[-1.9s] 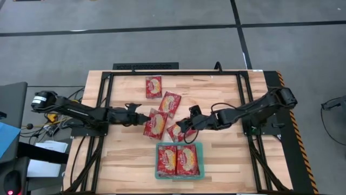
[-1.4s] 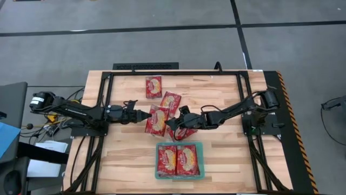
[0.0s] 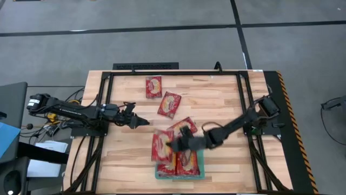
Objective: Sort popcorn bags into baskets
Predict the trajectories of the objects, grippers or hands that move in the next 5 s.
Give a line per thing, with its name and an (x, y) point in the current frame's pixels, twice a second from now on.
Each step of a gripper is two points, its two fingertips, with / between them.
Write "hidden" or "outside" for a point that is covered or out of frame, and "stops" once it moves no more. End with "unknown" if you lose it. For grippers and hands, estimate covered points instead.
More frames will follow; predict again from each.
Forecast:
red popcorn bag: (163, 146) (166, 151) (169, 155) (166, 158) stops
robot's right gripper: (166, 144)/(166, 144) (173, 153)/(174, 153) (172, 153)/(173, 153) (171, 156)/(171, 156) (169, 156)/(170, 155) (172, 156)/(173, 156) (168, 152)/(169, 152) (168, 156)/(169, 156) (170, 158)/(171, 157) (168, 155)/(169, 155) (167, 158)/(169, 157)

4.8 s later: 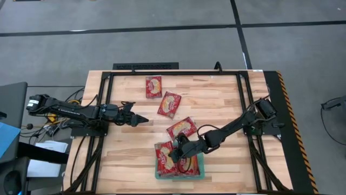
robot's left gripper: (146, 118)/(148, 119) (146, 118)/(148, 119) (146, 118)/(148, 120) (146, 119)/(148, 120) (145, 119)/(148, 120) (145, 119)/(148, 121) (145, 120)/(148, 121) (145, 119)/(148, 121) (147, 117)/(149, 119) (152, 117)/(155, 120) (157, 119)/(160, 120)
robot's right gripper: (168, 156)/(169, 155) (168, 159)/(171, 157) (171, 161)/(176, 159) (178, 157)/(183, 155) (184, 158)/(186, 157) (182, 163)/(184, 161) (181, 163)/(183, 162) (176, 161)/(178, 160) (188, 135)/(190, 134) (191, 132)/(201, 129) (189, 130)/(197, 128)

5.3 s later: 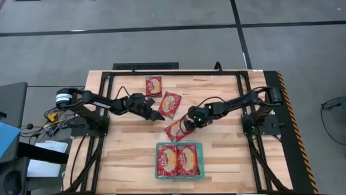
red popcorn bag: (180, 129) (179, 129) (179, 128) (179, 127) (178, 127) (177, 127) (176, 127) (178, 120) (182, 121) (185, 154) (186, 159)
robot's left gripper: (161, 118)/(165, 119) (166, 120)/(170, 122) (168, 121)/(172, 123) (167, 121)/(171, 124) stops
robot's right gripper: (187, 128)/(195, 126) (187, 120)/(195, 118) (188, 123)/(196, 124) (187, 124)/(195, 125) (190, 121)/(198, 123) (182, 122)/(190, 125) (184, 120)/(188, 121) (185, 115)/(185, 115) (189, 115)/(189, 115) (191, 146)/(191, 146) (192, 153)/(193, 152)

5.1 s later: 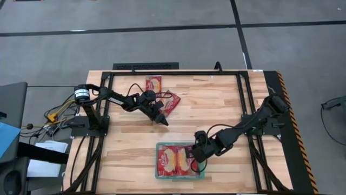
red popcorn bag: (168, 103) (168, 103) (168, 103) (170, 102) (170, 103) (169, 105) (168, 114) (168, 155) (168, 157) (167, 159) (167, 160)
robot's left gripper: (166, 122)/(169, 124) (166, 118)/(168, 118) (159, 104)/(164, 106) (161, 107)/(166, 108) (161, 108)/(166, 109) (161, 110)/(165, 111) (154, 100)/(157, 102) (148, 100)/(152, 102) (147, 102)/(151, 105) (145, 97)/(150, 102) (146, 90)/(153, 93)
robot's right gripper: (191, 153)/(193, 152) (189, 148)/(194, 147) (191, 116)/(197, 115) (178, 102)/(185, 103) (171, 106)/(177, 108) (173, 105)/(174, 105) (172, 116)/(173, 116) (174, 154)/(174, 154) (172, 158)/(173, 157) (172, 161)/(177, 159) (176, 133)/(181, 131)

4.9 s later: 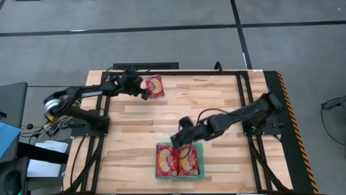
red popcorn bag: (155, 87) (156, 86) (156, 86) (157, 86) (158, 87) (161, 96) (167, 110) (173, 123) (180, 136) (186, 146) (186, 148)
robot's left gripper: (145, 90)/(151, 93) (152, 92)/(158, 93) (150, 93)/(157, 94) (152, 96)/(158, 97) (153, 98)/(159, 99) (155, 104)/(160, 105) (160, 120)/(164, 123) (162, 119)/(165, 123) (157, 116)/(159, 120) stops
robot's right gripper: (172, 141)/(177, 139) (180, 114)/(185, 112) (169, 98)/(175, 97) (165, 96)/(169, 97) (167, 96)/(168, 96) (169, 103)/(170, 103) (178, 118)/(178, 118) (179, 128)/(179, 128) (183, 138)/(183, 138) (191, 153)/(191, 153) (193, 170)/(193, 170)

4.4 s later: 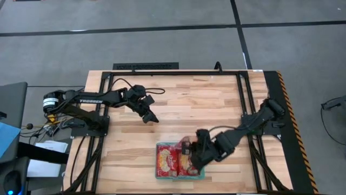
red popcorn bag: (185, 146) (186, 147) (187, 149) (188, 150) (188, 150) (188, 151) (187, 155) (187, 159) stops
robot's left gripper: (156, 116)/(159, 121) (157, 115)/(160, 119) (157, 114)/(160, 118) (157, 114)/(160, 118) (156, 113)/(160, 117) (156, 113)/(159, 118) (155, 113)/(159, 118) (157, 116)/(158, 120) (140, 80)/(134, 90) (135, 87)/(131, 96) (136, 90)/(134, 96)
robot's right gripper: (190, 148)/(190, 148) (192, 167)/(192, 167) (192, 175)/(193, 174) (194, 163)/(199, 162) (199, 123)/(202, 121) (192, 133)/(195, 131) (187, 145)/(190, 143) (180, 145)/(183, 142) (178, 124)/(178, 119) (202, 107)/(202, 103) (230, 103)/(229, 100)

